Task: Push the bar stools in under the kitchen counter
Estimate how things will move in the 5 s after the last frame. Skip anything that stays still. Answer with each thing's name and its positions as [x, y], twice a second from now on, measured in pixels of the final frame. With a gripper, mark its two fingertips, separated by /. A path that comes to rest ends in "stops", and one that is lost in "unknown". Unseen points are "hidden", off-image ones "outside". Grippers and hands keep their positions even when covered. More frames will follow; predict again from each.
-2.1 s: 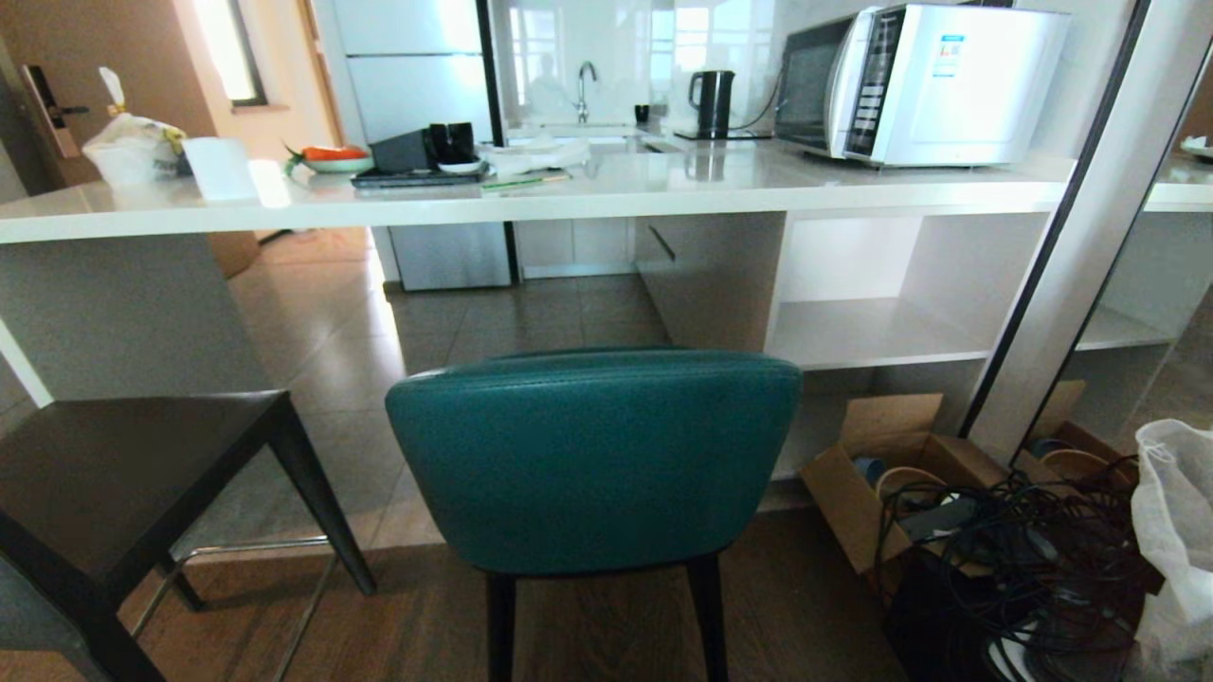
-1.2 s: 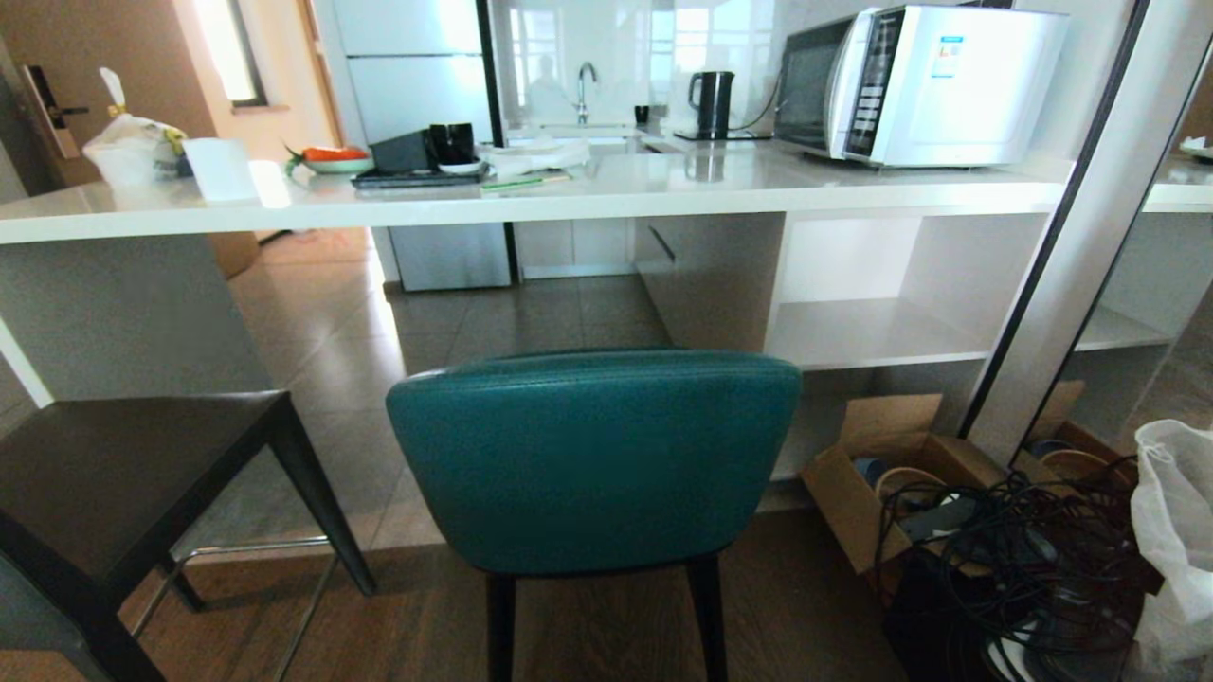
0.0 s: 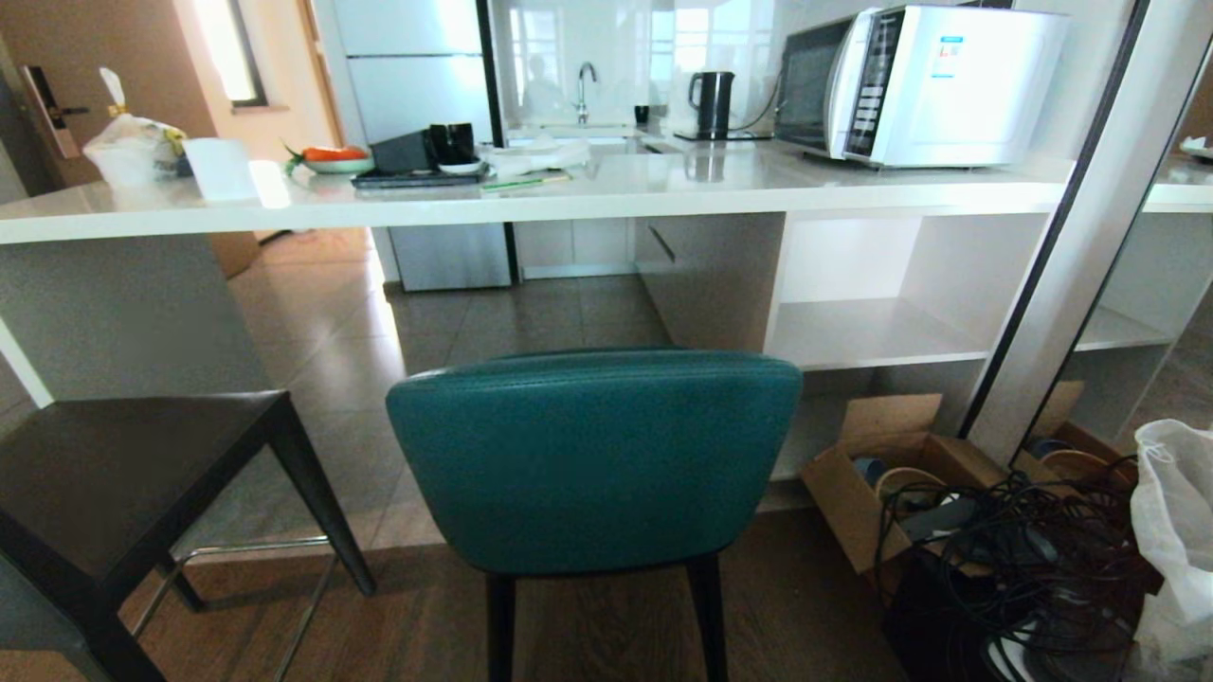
dark gray leather bar stool: [136, 546] [136, 546] [136, 546] [136, 546] [136, 546] [147, 546] [175, 546] [209, 547] [243, 549] [289, 553] [353, 557]

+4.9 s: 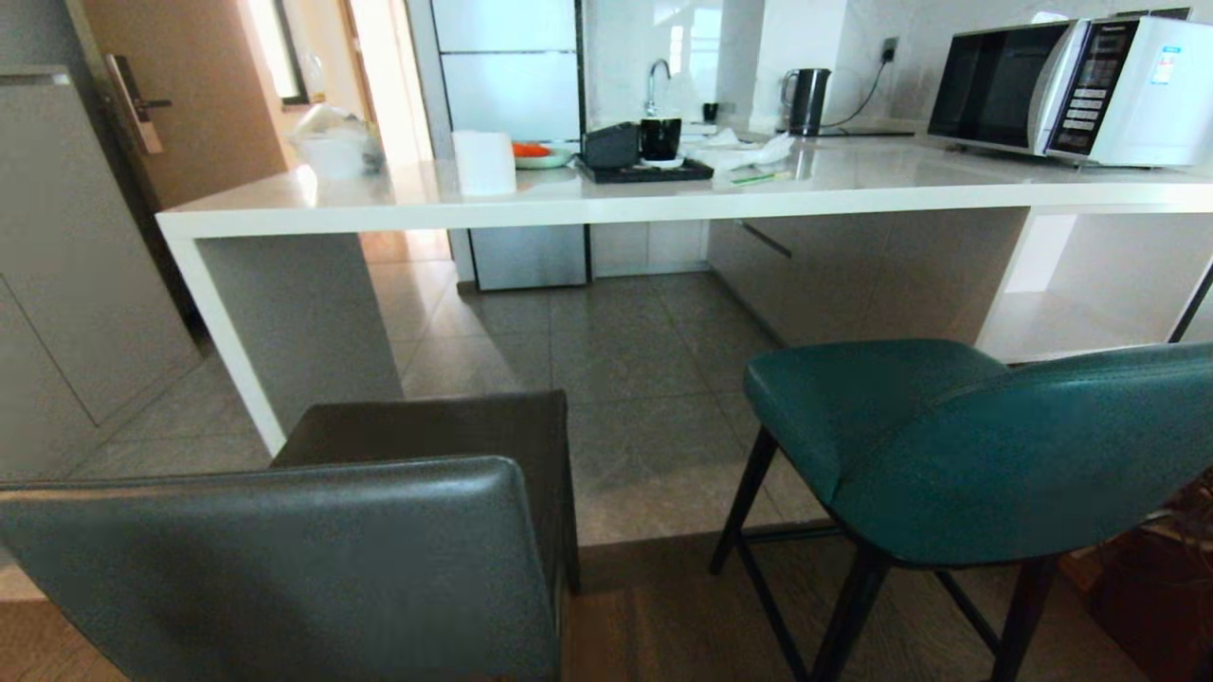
dark gray leather bar stool: [341, 557] [434, 557] [509, 555] [583, 553] stops
robot's left gripper: outside outside outside outside outside [50, 676]/[54, 678] [279, 540]/[282, 541] [337, 476]/[340, 477] [333, 505]/[335, 505] [350, 524]/[353, 525] [373, 512]/[375, 513]
robot's right gripper: outside outside outside outside outside outside [1128, 533]/[1131, 532] [981, 515]/[983, 514] [939, 496]/[942, 494] [921, 505]/[924, 504] [881, 505]/[884, 503]

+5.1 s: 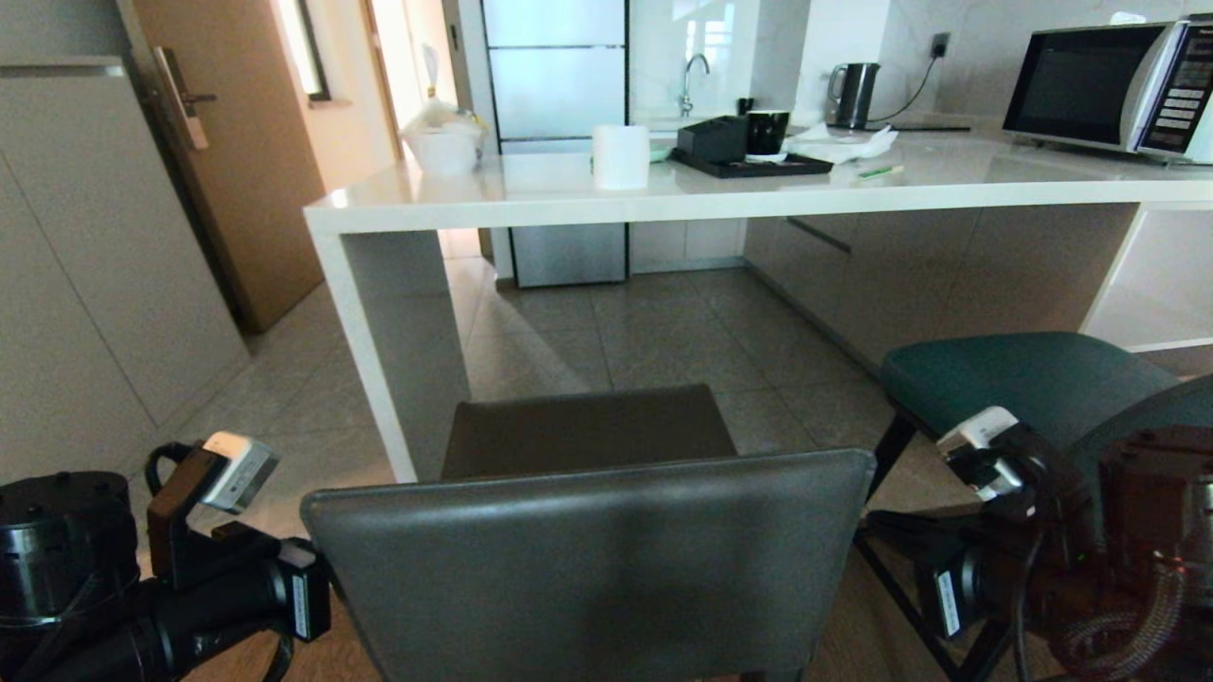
dark gray leather bar stool: [588, 553] [601, 550] [608, 544] [599, 530] [595, 518] [594, 509] stops
robot's left gripper: [378, 512]/[381, 513] [408, 481]/[410, 482] [432, 479]/[435, 479] [447, 455]/[450, 455] [458, 422]/[461, 422] [471, 402]/[473, 403] [455, 450]/[458, 450] [462, 433]/[465, 434] [488, 418]/[491, 418] [470, 418]/[472, 419] [478, 386]/[480, 387]
robot's right gripper: [868, 503]/[871, 502] [832, 474]/[835, 473] [805, 440]/[807, 439] [784, 423]/[786, 422] [763, 394]/[766, 393] [748, 382]/[751, 381] [728, 381]/[731, 380] [726, 394]/[728, 393] [747, 393]/[750, 393] [732, 379]/[734, 379] [737, 381]/[739, 380]

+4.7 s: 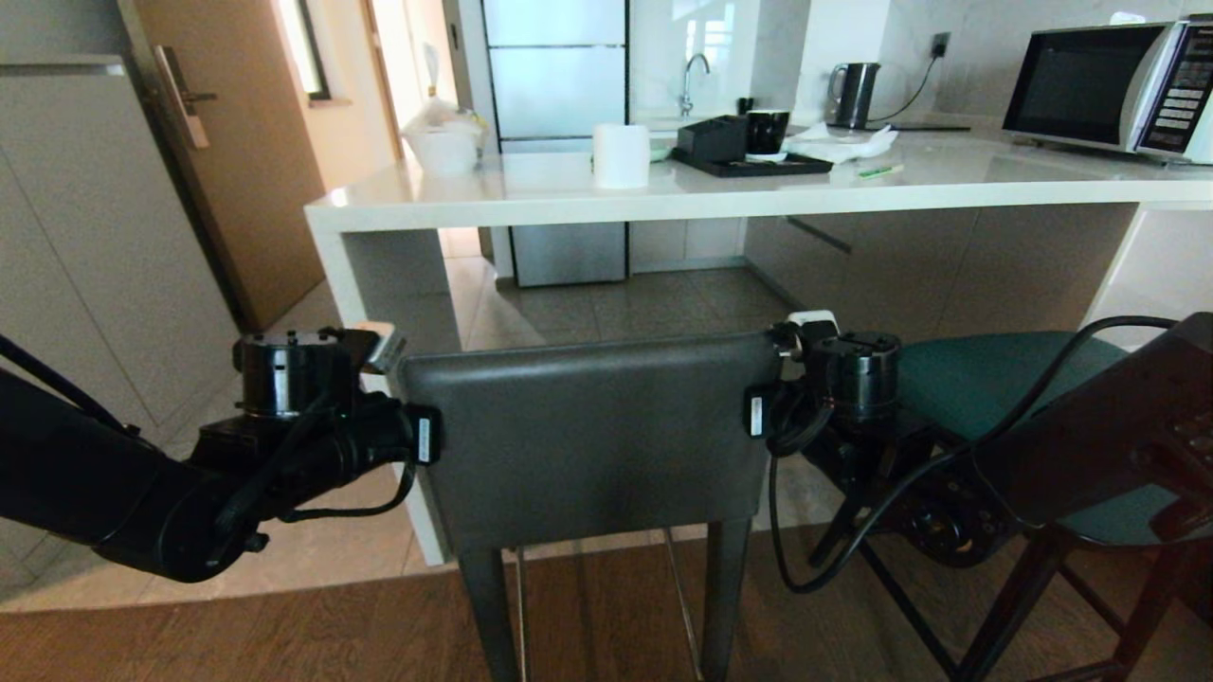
dark gray leather bar stool: [589, 504] [593, 502] [591, 501] [589, 499] [588, 498] [586, 499] [576, 500] [566, 502] stops
robot's left gripper: [473, 409]/[475, 409] [478, 388]/[480, 388] [476, 390]/[479, 391] [476, 388]/[478, 389] [471, 386]/[473, 387] [467, 386]/[469, 387] [435, 384]/[438, 385] [455, 390]/[457, 390] [424, 384]/[426, 384] [379, 395]/[381, 395] [331, 413]/[334, 414]
robot's right gripper: [734, 381]/[737, 381] [737, 380]/[740, 379] [737, 379]/[739, 378] [733, 371]/[735, 371] [727, 371]/[730, 370] [727, 371]/[730, 371] [694, 376]/[697, 376] [707, 376]/[710, 375] [723, 377]/[725, 377] [784, 368]/[787, 368] [903, 380]/[906, 379]

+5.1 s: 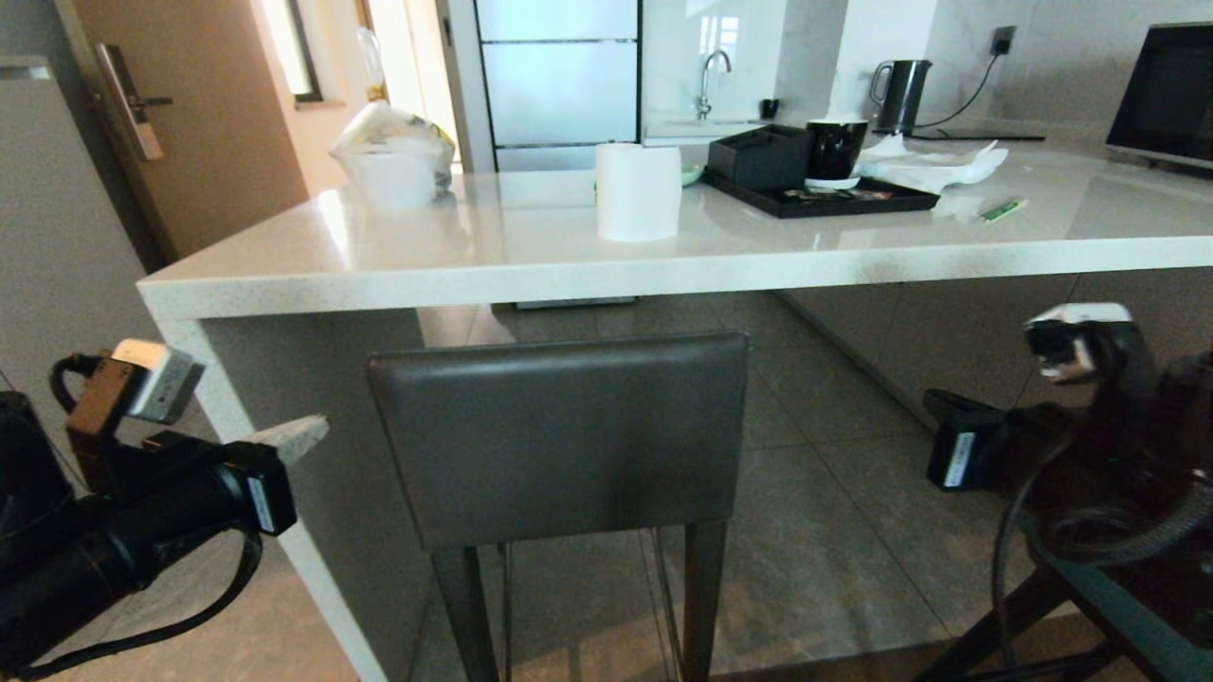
dark gray leather bar stool: [563, 506] [563, 506] [563, 506] [563, 506] [563, 506] [563, 506] [563, 506] [563, 506] [563, 500] [570, 470] [574, 435]
robot's left gripper: [326, 409]/[329, 410] [192, 428]/[194, 430] outside outside outside outside outside outside outside stops
robot's right gripper: [928, 381]/[932, 380] outside outside outside outside outside outside stops

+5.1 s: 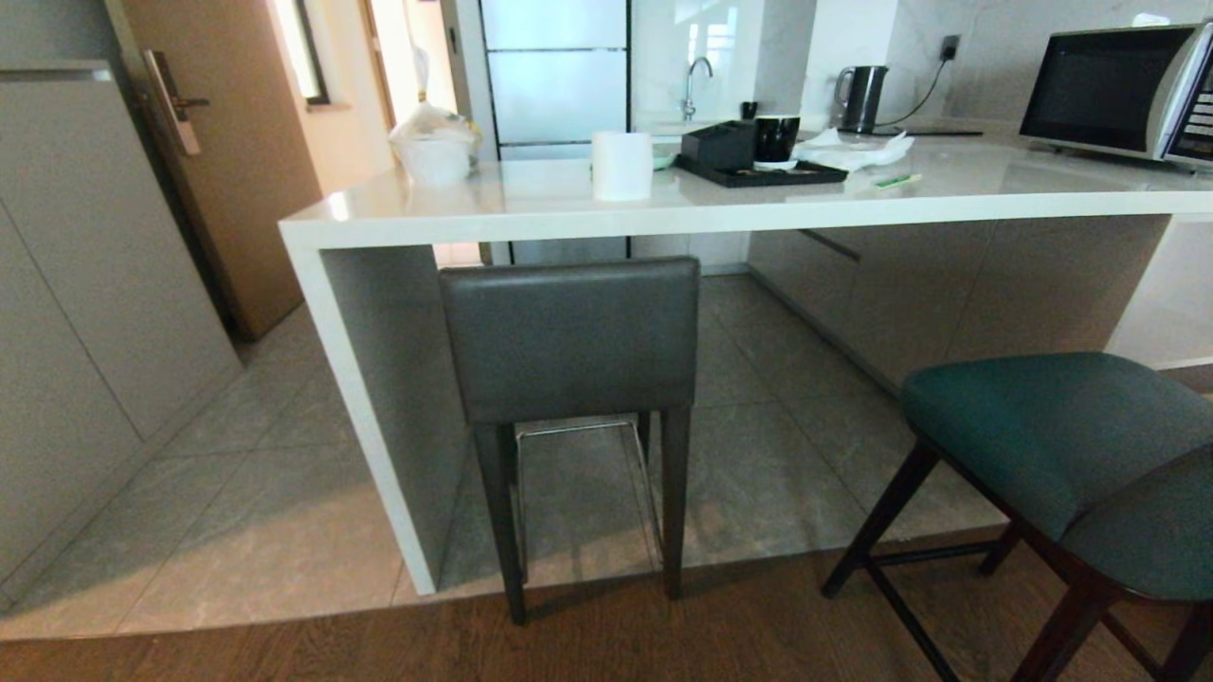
dark gray leather bar stool: [574, 430] [576, 422] [571, 415] [521, 415] [470, 415] [423, 415] [379, 415] [334, 415] [292, 415] [256, 415] [248, 415]

